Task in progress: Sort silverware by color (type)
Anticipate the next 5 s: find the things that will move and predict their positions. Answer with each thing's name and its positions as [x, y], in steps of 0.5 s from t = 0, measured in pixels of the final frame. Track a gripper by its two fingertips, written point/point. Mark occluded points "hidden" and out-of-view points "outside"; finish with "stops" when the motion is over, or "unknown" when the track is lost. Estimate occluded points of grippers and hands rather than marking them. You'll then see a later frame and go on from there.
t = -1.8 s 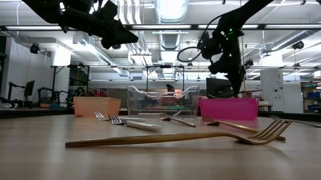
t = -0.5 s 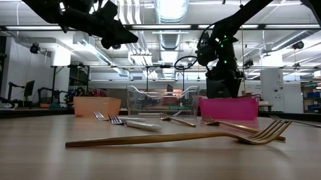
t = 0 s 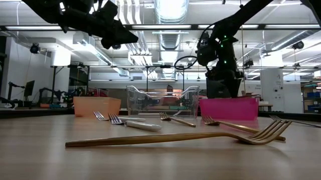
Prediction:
robot's left gripper: [137, 41]/[138, 40] [137, 41]/[138, 40] [137, 41]/[138, 40] [137, 41]/[138, 40] [137, 41]/[138, 40] [137, 42]/[138, 40] [135, 52]/[136, 50] [145, 57]/[145, 55] [124, 100]/[124, 99] [127, 117]/[126, 117] [131, 115]/[127, 118]
robot's right gripper: [234, 99]/[234, 99] [232, 99]/[232, 99] [232, 99]/[232, 99] [231, 99]/[233, 98] [217, 82]/[219, 82] [185, 40]/[186, 42] [182, 38]/[183, 40] [190, 28]/[190, 29] [198, 32]/[198, 33] [198, 31]/[197, 31] [198, 29]/[197, 29]

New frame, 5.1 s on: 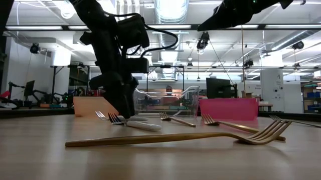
white-handled silver fork: [122, 118] [125, 116] [129, 114] [132, 112] [149, 67] [145, 29] [147, 21] [149, 21] [153, 26] [159, 31] [157, 38]
robot's left gripper: [132, 115]/[128, 117] [135, 120]/[132, 123] [137, 121]/[137, 121] [145, 110]/[145, 110] [157, 62]/[157, 62] outside outside outside outside outside [124, 7]/[124, 5]
robot's right gripper: [197, 30]/[197, 30] [197, 34]/[197, 34] [197, 34]/[197, 34] [195, 54]/[195, 55] [185, 67]/[186, 68] [175, 39]/[174, 43] [164, 16]/[161, 25] [144, 12]/[143, 19] [144, 18]/[144, 19] [155, 35]/[156, 36] [152, 38]/[152, 38]

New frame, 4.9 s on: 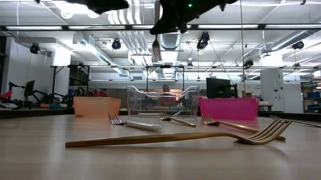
white-handled silver fork: [157, 31] [159, 66] [162, 91] [165, 96] [167, 98] [164, 105] [160, 112] stops
robot's left gripper: [128, 6]/[128, 4] [111, 8]/[111, 6] [107, 8]/[107, 6] stops
robot's right gripper: [152, 33]/[152, 33] [154, 67]/[154, 67] [162, 90]/[163, 89] [164, 93]/[165, 92] [165, 95]/[166, 94] [165, 95]/[166, 94] [164, 95]/[167, 94] [164, 95]/[167, 94] [164, 95]/[166, 94] [163, 93]/[166, 92] [155, 63]/[157, 63]

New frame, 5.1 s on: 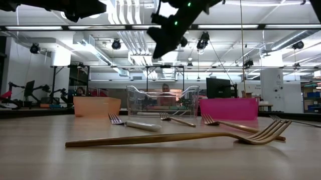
robot's left gripper: [107, 10]/[107, 8] [107, 11]/[108, 9] [109, 17]/[109, 14] [116, 42]/[117, 38] [119, 58]/[120, 54] [126, 55]/[128, 51] [115, 76]/[118, 74] [90, 88]/[92, 87] [56, 90]/[58, 90] [21, 89]/[23, 90] [29, 90]/[33, 90]
robot's right gripper: [155, 58]/[156, 58] [172, 46]/[173, 46] [195, 46]/[196, 47] [199, 39]/[199, 39] [201, 42]/[202, 41] [207, 58]/[207, 57] [205, 55]/[205, 54] [204, 53]/[204, 53] [199, 43]/[200, 43] stops

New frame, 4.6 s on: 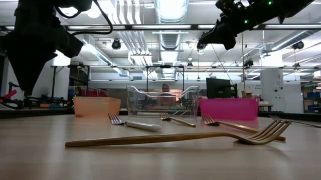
robot's left gripper: [24, 90]/[27, 90] [33, 90]/[37, 90] [43, 90]/[46, 90] [62, 90]/[66, 89] [66, 88]/[70, 86] [8, 88]/[12, 86] outside outside outside outside outside
robot's right gripper: [199, 42]/[199, 41] [198, 39]/[198, 38] [196, 36]/[196, 36] [196, 37]/[196, 36] [196, 37]/[196, 36] [196, 37]/[196, 36] [196, 37]/[196, 36] [196, 37]/[196, 36] [196, 37]/[196, 36] [191, 31]/[192, 32] [187, 39]/[187, 41]

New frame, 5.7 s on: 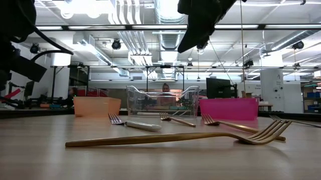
white-handled silver fork: hidden [3, 114] [43, 93] [84, 73] [109, 61] [111, 60] [122, 68] [145, 69] [153, 48] [155, 39] [157, 42]
robot's left gripper: outside [16, 109]/[16, 109] [75, 75]/[75, 75] [118, 44]/[118, 44] [126, 34]/[126, 34] [127, 33]/[127, 33] [126, 29]/[127, 26] [120, 12]/[120, 10] [107, 16]/[106, 16] [102, 8]/[101, 6] [104, 37]/[101, 36]
robot's right gripper: [179, 51]/[179, 52] [173, 58]/[173, 59] [160, 59]/[161, 60] [143, 46]/[142, 49] [125, 46]/[124, 54] [116, 40]/[115, 44] [119, 51]/[119, 52] [140, 62]/[140, 62] [156, 40]/[156, 41] [155, 27]/[156, 28] [157, 35]/[158, 36]

